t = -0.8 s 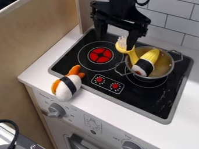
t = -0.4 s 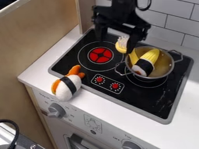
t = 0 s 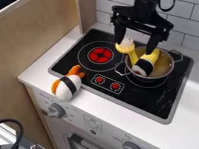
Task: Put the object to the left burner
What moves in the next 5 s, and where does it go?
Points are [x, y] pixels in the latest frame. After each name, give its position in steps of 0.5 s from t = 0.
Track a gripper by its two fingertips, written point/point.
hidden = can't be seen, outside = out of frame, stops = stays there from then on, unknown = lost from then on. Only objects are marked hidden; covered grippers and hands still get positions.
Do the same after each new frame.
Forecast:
plush sushi roll: [143, 67] [143, 67] [143, 67] [143, 67] [143, 64] [142, 61] [140, 53] [123, 40] [115, 35] [98, 39] [91, 50]
yellow toy corn: [150, 58] [150, 58] [150, 58] [150, 58] [149, 58] [149, 59] [150, 64] stops
black robot gripper: [118, 44]/[148, 54] [124, 51]/[154, 61] [128, 59]/[158, 69] [130, 65]/[159, 76] [131, 63]/[155, 72] [133, 60]/[152, 67] [132, 51]/[147, 58] [117, 40]/[131, 47] [110, 34]/[123, 42] [94, 36]/[104, 44] [86, 47]/[96, 55]

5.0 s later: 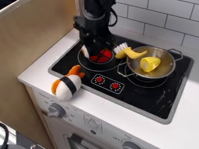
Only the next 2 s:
plush sushi roll: [91, 50] [94, 55] [97, 53] [98, 52] [99, 53]
black robot gripper: [86, 47]/[96, 55] [89, 52]/[98, 60] [87, 47]/[106, 58] [85, 42]/[108, 56] [82, 35]/[105, 49]

